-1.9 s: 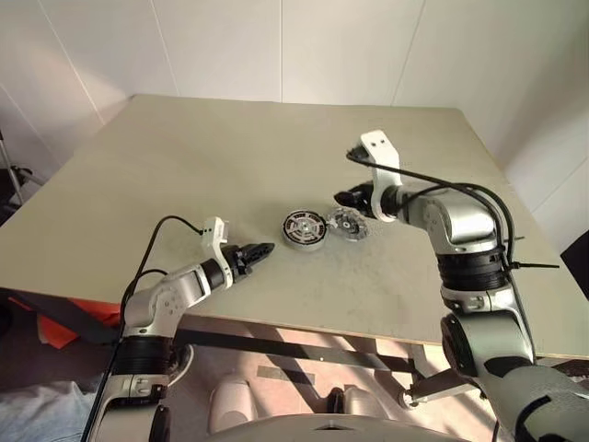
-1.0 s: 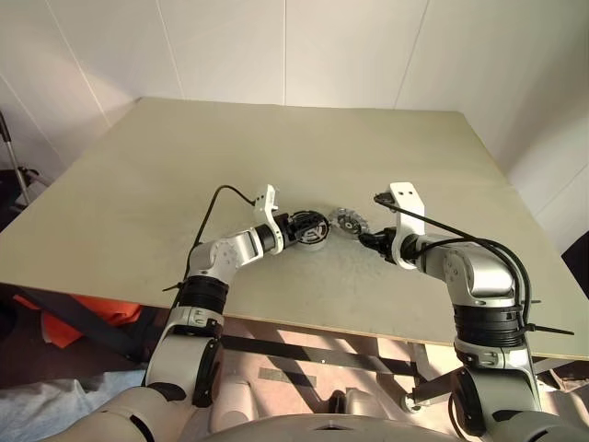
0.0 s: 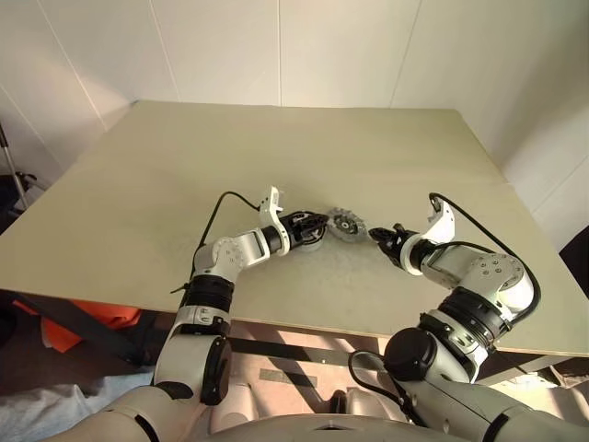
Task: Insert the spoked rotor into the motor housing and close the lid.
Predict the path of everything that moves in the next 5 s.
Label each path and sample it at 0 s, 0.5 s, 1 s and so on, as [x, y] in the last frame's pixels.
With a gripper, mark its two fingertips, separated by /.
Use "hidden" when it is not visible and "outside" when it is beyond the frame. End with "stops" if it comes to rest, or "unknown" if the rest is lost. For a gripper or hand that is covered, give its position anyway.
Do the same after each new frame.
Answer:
round motor housing with spoked rotor: [305, 231] [305, 231] [304, 231] [302, 231] [298, 231] [294, 231] [287, 230] [281, 234] [278, 235] [282, 236] [285, 235]
round gray lid: [347, 225] [346, 225] [345, 225] [344, 225] [340, 220] [335, 213] [324, 204] [318, 222] [320, 249] [323, 255] [325, 254]
left gripper: [329, 217]/[323, 226] [329, 218]/[323, 226] [329, 219]/[323, 227] [327, 219]/[321, 227] [324, 219]/[318, 227] [319, 219]/[314, 227] [309, 219]/[305, 227] [241, 192]/[237, 200] [251, 195]/[247, 203] [294, 212]/[290, 220] [299, 220]/[294, 228]
right gripper: [368, 231]/[374, 239] [351, 225]/[360, 239] [356, 224]/[365, 239] [350, 228]/[357, 239] [331, 217]/[341, 230] [324, 208]/[333, 224] [321, 192]/[329, 207] [318, 188]/[327, 204] [323, 187]/[331, 202] [334, 209]/[340, 219] [338, 233]/[332, 247]

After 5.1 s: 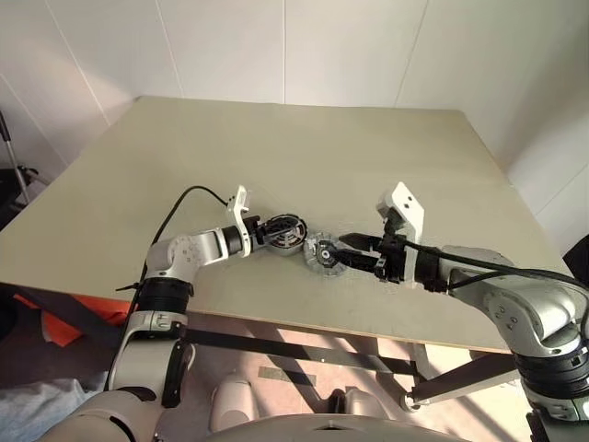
round gray lid: [326, 254] [326, 253] [326, 253] [323, 254] [322, 253] [322, 252] [320, 251] [318, 250] [320, 241] [322, 234] [323, 229]
left gripper: [298, 221]/[293, 228] [298, 220]/[293, 228] [297, 220]/[292, 228] [294, 219]/[289, 227] [293, 219]/[288, 227] [291, 219]/[286, 227] [288, 219]/[283, 227] stops
right gripper: [339, 238]/[329, 252] [337, 253]/[326, 269] [335, 264]/[327, 282] [331, 259]/[323, 275] [328, 252]/[321, 269] [326, 252]/[316, 271] [323, 253]/[313, 271] [320, 253]/[311, 271] [326, 244]/[316, 260] [331, 237]/[319, 250] [332, 231]/[320, 239]

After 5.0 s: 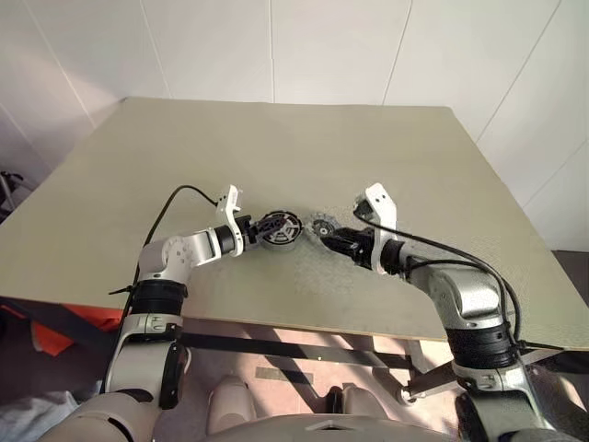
round gray lid: [323, 229] [324, 230] [325, 231] [322, 224] [320, 217] [315, 212] [305, 210] [298, 216] [294, 219] [277, 230] [279, 231]
left gripper: [285, 219]/[281, 227] [286, 220]/[282, 228] [287, 221]/[283, 228] [283, 217]/[278, 225] [279, 213]/[274, 222] [261, 208]/[256, 216] [262, 212]/[258, 220] [262, 214]/[258, 222] [263, 215]/[259, 223] [260, 215]/[257, 223] [228, 202]/[225, 210]
right gripper: [332, 231]/[320, 239] [335, 235]/[333, 242] [332, 237]/[338, 244] [326, 222]/[332, 231] [321, 207]/[326, 217] [308, 198]/[315, 211] [293, 193]/[300, 208] [283, 194]/[291, 211] [276, 193]/[288, 214] [272, 192]/[285, 214] [324, 186]/[295, 200]

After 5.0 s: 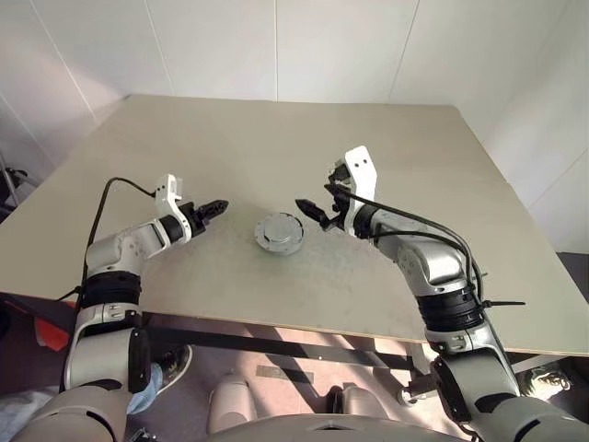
left gripper: [228, 202]/[225, 210] [236, 207]/[232, 215] [243, 213]/[239, 221] [248, 216]/[243, 224] [248, 217]/[243, 225] [248, 218]/[243, 226] [248, 219]/[243, 227] [258, 216]/[253, 225] [286, 220]/[276, 235] [283, 219]/[269, 240] [282, 218]/[268, 240]
right gripper: [324, 186]/[295, 200] [309, 198]/[282, 214] [295, 209]/[269, 227] [288, 215]/[263, 234] [291, 212]/[267, 230] [292, 215]/[268, 233] [293, 217]/[270, 237] [294, 217]/[271, 237] [294, 217]/[271, 237] [297, 216]/[274, 237] [303, 223]/[293, 237]

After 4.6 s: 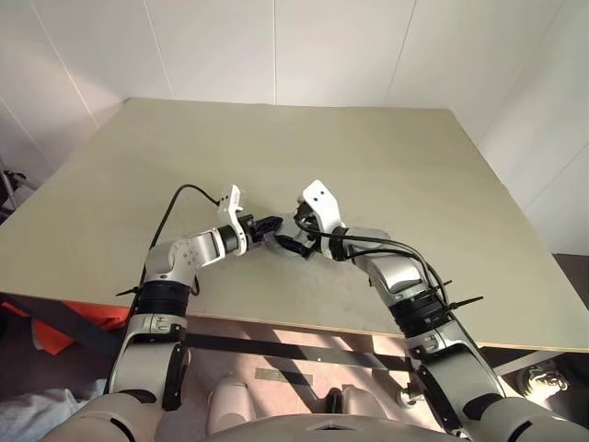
round motor housing with spoked rotor: [288, 236] [287, 236] [286, 236] [285, 235] [283, 233] [293, 208] [290, 188] [278, 184] [269, 184] stops
round gray lid: [288, 232] [287, 232] [286, 231] [285, 230] [283, 227] [293, 204] [290, 183] [277, 179] [269, 179] stops
left gripper: [283, 219]/[269, 240] [282, 218]/[268, 240] [280, 217]/[267, 239] [274, 217]/[262, 239] [269, 217]/[259, 237] [259, 208]/[253, 221] [253, 196]/[248, 208] [256, 187]/[251, 204] [260, 178]/[256, 202] [261, 173]/[256, 199] [257, 171]/[254, 197]
right gripper: [297, 216]/[274, 236] [304, 224]/[298, 237] [305, 230]/[313, 238] [281, 226]/[294, 243] [277, 221]/[288, 239] [292, 196]/[301, 214] [291, 174]/[300, 193] [279, 169]/[290, 189] [269, 169]/[281, 190] [265, 168]/[278, 189] [264, 167]/[277, 189]

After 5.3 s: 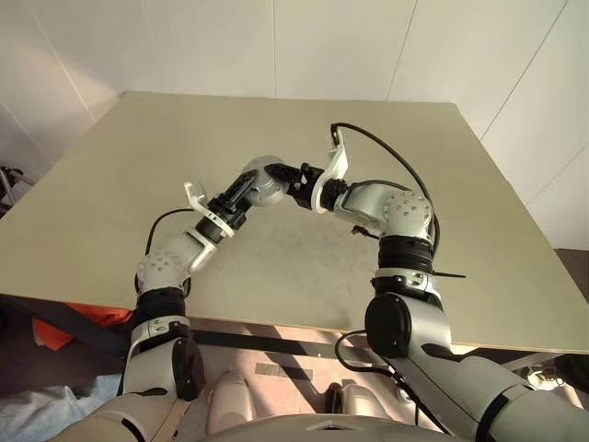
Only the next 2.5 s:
round motor housing with spoked rotor: [265, 182] [239, 190] [212, 198] [195, 208] stops
round gray lid: [264, 177] [238, 186] [212, 195] [195, 204] stops
left gripper: [257, 170]/[253, 196] [231, 179]/[229, 203] [205, 187]/[205, 210] [169, 183]/[171, 207] [209, 198]/[195, 202] [260, 226]/[236, 208]
right gripper: [264, 167]/[277, 189] [272, 164]/[285, 189] [281, 162]/[294, 189] [281, 167]/[295, 193] [321, 192]/[309, 212] [363, 210]/[335, 227]

